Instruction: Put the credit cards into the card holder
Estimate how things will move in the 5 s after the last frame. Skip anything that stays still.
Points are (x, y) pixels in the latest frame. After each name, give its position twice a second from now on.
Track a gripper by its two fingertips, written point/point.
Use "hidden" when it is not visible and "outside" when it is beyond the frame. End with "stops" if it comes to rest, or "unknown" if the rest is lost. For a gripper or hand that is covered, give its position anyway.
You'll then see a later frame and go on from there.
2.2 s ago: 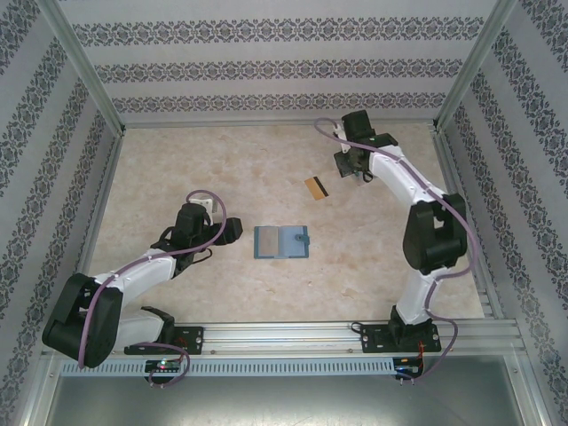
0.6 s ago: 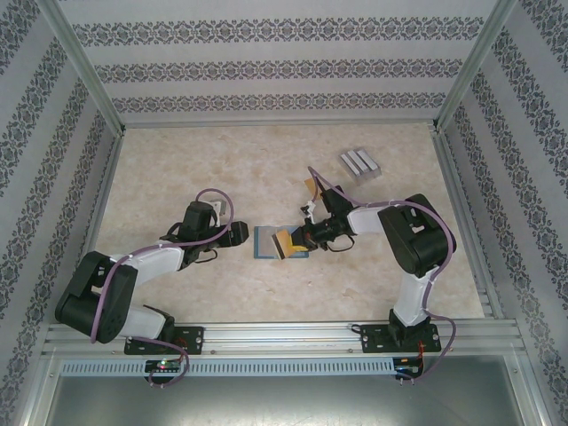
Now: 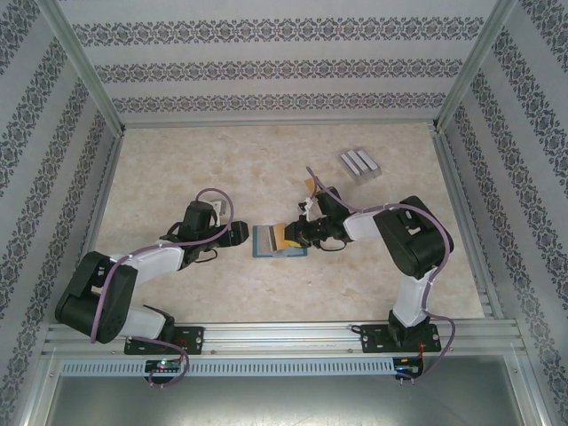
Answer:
orange credit card with black stripe: (280, 237) (275, 240) (267, 242) (266, 242) (258, 243) (249, 244) (245, 244) (242, 245) (242, 244) (245, 244) (249, 243)
teal folding card holder: (280, 241) (278, 241) (272, 244) (271, 244) (264, 244) (257, 245) (254, 245) (254, 245) (254, 245) (256, 245) (260, 244)
robot's left gripper: (226, 231)/(246, 230) (227, 230)/(247, 228) (224, 234)/(244, 230) (226, 235)/(243, 230) (240, 251)/(241, 251) (231, 251)/(231, 251) (224, 253)/(225, 253) (226, 252)/(226, 252) (225, 249)/(225, 249) (221, 253)/(229, 253) (221, 254)/(240, 254)
robot's right gripper: (282, 239)/(284, 241) (281, 240)/(283, 242) (267, 243)/(271, 245) (274, 243)/(277, 245) (264, 247)/(264, 247) (258, 246)/(258, 246) (254, 243)/(254, 243) (244, 247)/(245, 247) (253, 242)/(259, 243) (275, 239)/(287, 238) (266, 238)/(282, 235)

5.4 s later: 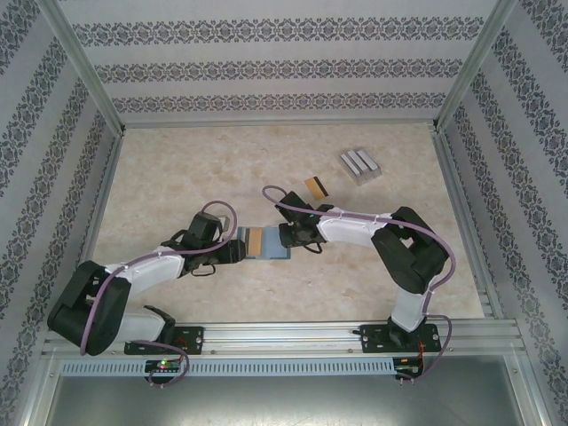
teal folding card holder: (264, 243) (260, 247) (256, 251) (252, 255) (254, 254) (257, 252) (258, 251) (253, 251) stops
robot's left gripper: (227, 252)/(244, 251) (232, 250)/(245, 246) (236, 247)/(246, 244) (243, 248)/(254, 245) (247, 249)/(258, 245) (256, 246)/(264, 243) (261, 243)/(275, 237) (244, 243)/(257, 235) (229, 257)/(237, 252) (226, 261)/(239, 254) (238, 254)/(242, 252)
robot's right gripper: (287, 239)/(293, 238) (280, 244)/(281, 244) (267, 244)/(269, 244) (274, 239)/(279, 240) (277, 241)/(281, 241) (279, 242)/(280, 242) (279, 244)/(279, 244) (273, 241)/(273, 241) (262, 243)/(262, 243) (253, 243)/(253, 243) (250, 248)/(251, 247)

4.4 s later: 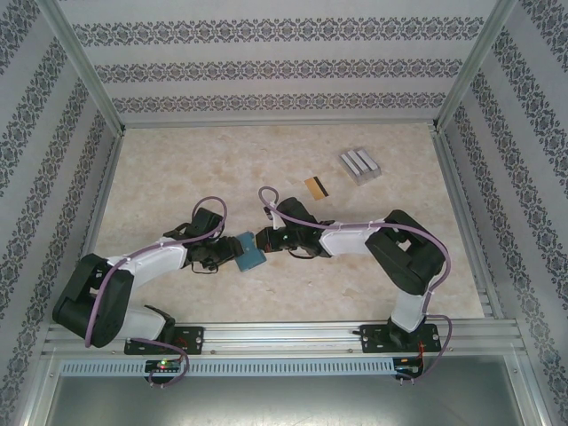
teal folding card holder: (248, 252) (252, 250) (256, 247) stops
robot's left gripper: (226, 260)/(240, 253) (236, 255)/(239, 254) (245, 250)/(248, 249) (247, 249)/(252, 247) (243, 251)/(253, 244) (226, 252)/(236, 245) stops
robot's right gripper: (256, 242)/(256, 242) (249, 247)/(250, 247) (252, 247)/(255, 247) (260, 231)/(265, 231) (258, 239)/(270, 238) (265, 242)/(273, 239) (260, 238)/(268, 235) (256, 243)/(267, 239) (264, 241)/(265, 240) (266, 242)/(274, 238) (275, 238)/(278, 236)

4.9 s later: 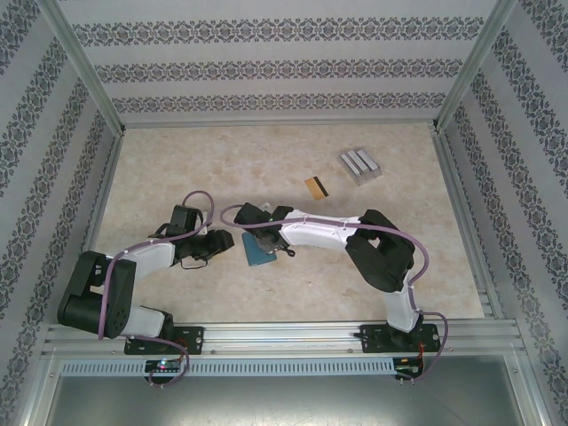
robot's left gripper: (224, 249)/(234, 244) (225, 249)/(234, 244) (225, 249)/(234, 244) (227, 249)/(234, 245) (237, 244)/(242, 241) (241, 243)/(246, 241) stops
robot's right gripper: (274, 239)/(279, 237) (271, 237)/(280, 233) (270, 236)/(273, 235) (267, 238)/(267, 238) (259, 239)/(259, 239) (258, 242)/(258, 241) (257, 242)/(257, 242) (257, 242)/(257, 242) (257, 243)/(257, 243) (258, 246)/(258, 246) (258, 250)/(258, 250)

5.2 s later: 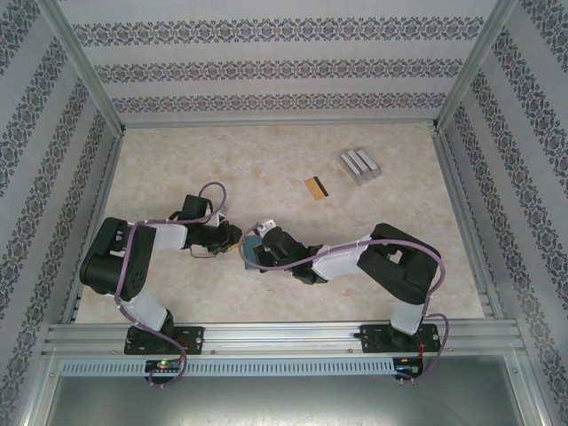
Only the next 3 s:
robot's left gripper: (243, 245)/(246, 242) (231, 244)/(237, 241) (187, 205)/(209, 203) (160, 208)/(193, 199) (162, 210)/(194, 212) (169, 207)/(199, 207) (165, 200)/(195, 199)
robot's right gripper: (257, 250)/(258, 250) (264, 245)/(276, 239) (319, 194)/(351, 187) (363, 202)/(397, 200) (369, 205)/(400, 205) (366, 194)/(396, 194) (366, 194)/(395, 194)

